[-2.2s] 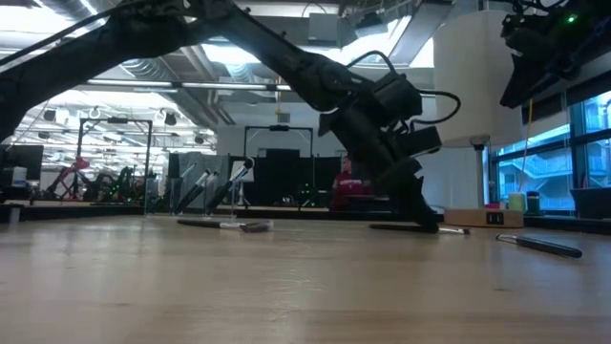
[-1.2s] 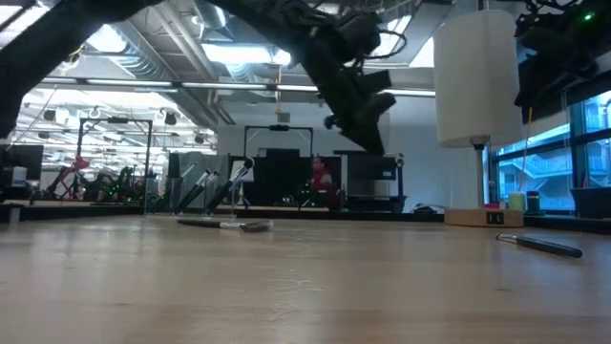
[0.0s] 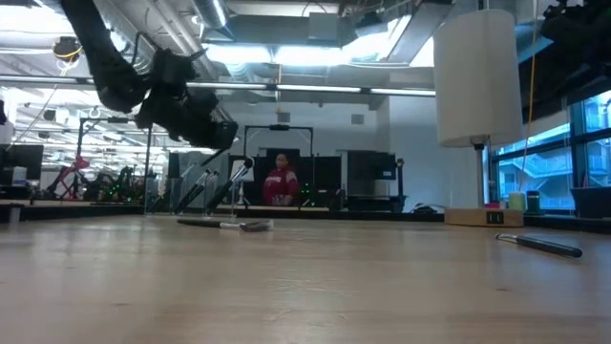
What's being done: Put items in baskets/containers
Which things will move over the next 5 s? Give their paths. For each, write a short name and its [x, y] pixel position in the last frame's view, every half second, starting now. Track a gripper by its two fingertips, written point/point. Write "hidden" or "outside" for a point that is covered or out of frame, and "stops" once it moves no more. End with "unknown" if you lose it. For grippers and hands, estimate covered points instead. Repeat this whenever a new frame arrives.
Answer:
small black makeup brush: [220, 152] [214, 158] [208, 168] [200, 188] stops
small black makeup brush: [539, 246] [539, 246] [539, 246] [539, 246] [539, 246] [539, 246] [539, 246] [539, 246] [532, 245] [513, 243] [490, 242]
robot's left gripper: [228, 146]/[230, 146] [212, 150]/[214, 151] [216, 157]/[218, 158] [209, 163]/[215, 164] [237, 146]/[246, 148] [347, 139]/[358, 135] [461, 186]/[480, 182] [494, 205]/[517, 198] [507, 226]/[533, 221] [491, 240]/[516, 239] [470, 232]/[490, 237]
robot's right gripper: [538, 102]/[548, 104] [538, 102]/[548, 104] [530, 97]/[539, 99] [532, 98]/[541, 101] [529, 97]/[538, 99] [517, 104]/[526, 107] [526, 109]/[534, 110] stops

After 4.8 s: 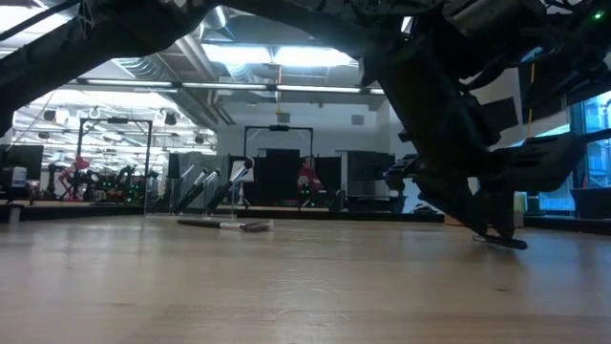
small black makeup brush: [500, 242] [479, 243] [477, 244] [452, 242] [394, 236] [362, 210] [326, 154] [301, 162] [278, 162] [255, 162] [237, 161]
robot's left gripper: [483, 240]/[506, 244] [467, 197]/[487, 198] [451, 217]/[473, 218] [442, 237]/[465, 239] [400, 244]/[404, 245] [378, 202]/[380, 203] [330, 151]/[332, 152] [318, 175]/[319, 176] [317, 164]/[318, 166] [274, 157]/[275, 158] [242, 134]/[243, 135]
robot's right gripper: [527, 109]/[535, 111] [529, 110]/[536, 111] [529, 110]/[536, 111] [529, 110]/[537, 112] [529, 110]/[537, 112] [529, 110]/[537, 112] [534, 120]/[541, 122] [540, 123]/[549, 125] [516, 112]/[524, 115] [515, 112]/[523, 115] [511, 114]/[519, 117]

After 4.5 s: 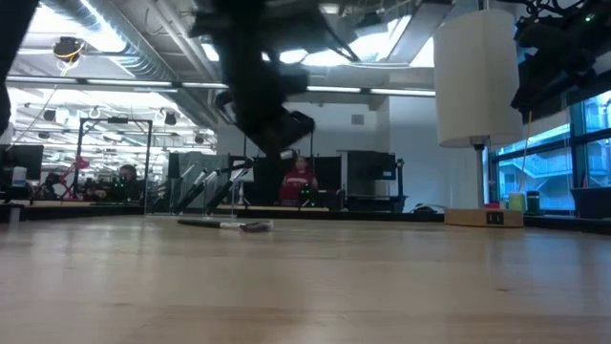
small black makeup brush: [256, 162] [238, 161] [220, 160] [202, 162] [194, 169] [191, 172] [186, 190] stops
fluffy makeup brush: [225, 225] [225, 225] [225, 225] [225, 225] [225, 225] [225, 225] [225, 225] [223, 225] [214, 225] [206, 226] [204, 226]
robot's left gripper: [276, 159]/[277, 160] [243, 137]/[244, 137] [221, 142]/[223, 142] [214, 150]/[216, 150] [207, 155]/[209, 155] [208, 157]/[209, 157] [205, 158]/[210, 159] [243, 151]/[248, 153] [232, 216]/[228, 219] [236, 217]/[232, 220] [232, 197]/[227, 197]
robot's right gripper: [515, 112]/[523, 115] [511, 113]/[519, 116] [509, 122]/[518, 124] [509, 122]/[518, 124] [509, 122]/[518, 124] [509, 122]/[518, 124] [509, 122]/[518, 124] [509, 122]/[518, 124] [507, 127]/[515, 129] [505, 132]/[513, 133] [509, 135]/[517, 136]

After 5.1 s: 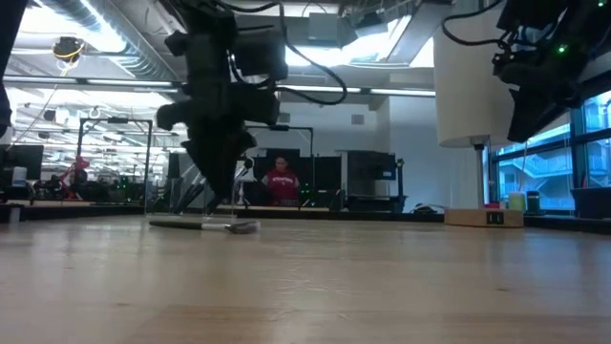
fluffy makeup brush: [204, 226] [203, 225] [209, 210] [246, 139] [201, 147] [188, 160] [176, 172] [173, 185] stops
robot's left gripper: [228, 199]/[224, 199] [200, 230]/[194, 231] [232, 226]/[232, 227] [252, 141]/[253, 142] [207, 140]/[209, 141] [192, 155]/[194, 155] [183, 163]/[185, 164] [196, 160]/[207, 162] [303, 114]/[305, 117] [440, 181]/[434, 193] [380, 153]/[381, 163]
robot's right gripper: [513, 141]/[521, 141] [512, 141]/[519, 143] [511, 141]/[519, 143] [511, 141]/[518, 142] [511, 141]/[519, 142] [511, 141]/[519, 142] [511, 141]/[519, 142] [511, 141]/[519, 142] [511, 141]/[519, 142] [510, 141]/[518, 142] [532, 128]/[532, 137]

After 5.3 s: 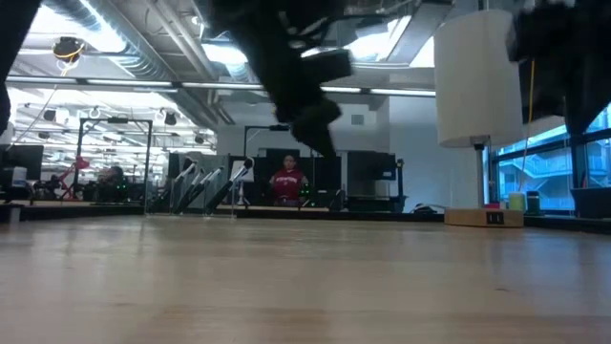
thin fine-tipped makeup brush: hidden hidden hidden hidden [485, 246] [291, 229] [223, 243] [151, 263] [141, 259] [180, 245] [223, 238]
robot's left gripper: [332, 154]/[336, 159] [255, 143]/[261, 144] [253, 149]/[258, 149] [253, 149]/[258, 149] [259, 146]/[264, 146] [271, 141]/[277, 140] [248, 142]/[255, 143] [199, 138]/[207, 142] [199, 139]/[207, 142] stops
robot's right gripper: [594, 120]/[579, 138] outside outside outside [437, 206]/[437, 205] [364, 137]/[364, 137] [313, 157]/[313, 158] [204, 240]/[197, 237] [242, 278]/[238, 270] [264, 283]/[263, 282] [302, 207]/[302, 206]

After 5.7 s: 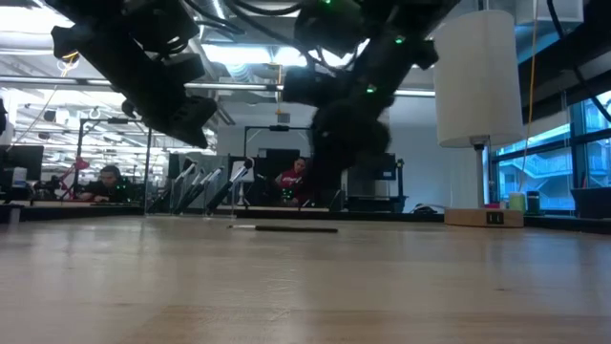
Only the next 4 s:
thin fine-tipped makeup brush: [283, 228] [292, 226] [294, 226] [297, 226] [302, 226] stops
robot's left gripper: [198, 144]/[206, 147] [196, 139]/[205, 143] [197, 139]/[205, 142] [197, 139]/[205, 142] [188, 149]/[197, 152] [250, 156]/[254, 156] [286, 204]/[284, 207] [255, 216]/[251, 218] [256, 221]/[251, 223]
robot's right gripper: [303, 198]/[303, 197] [277, 202]/[282, 201] [299, 231]/[301, 230] [301, 224]/[301, 224] [313, 137]/[314, 137] [375, 144]/[375, 144] [403, 98]/[403, 98] [412, 100]/[412, 101] [413, 102]/[413, 102]

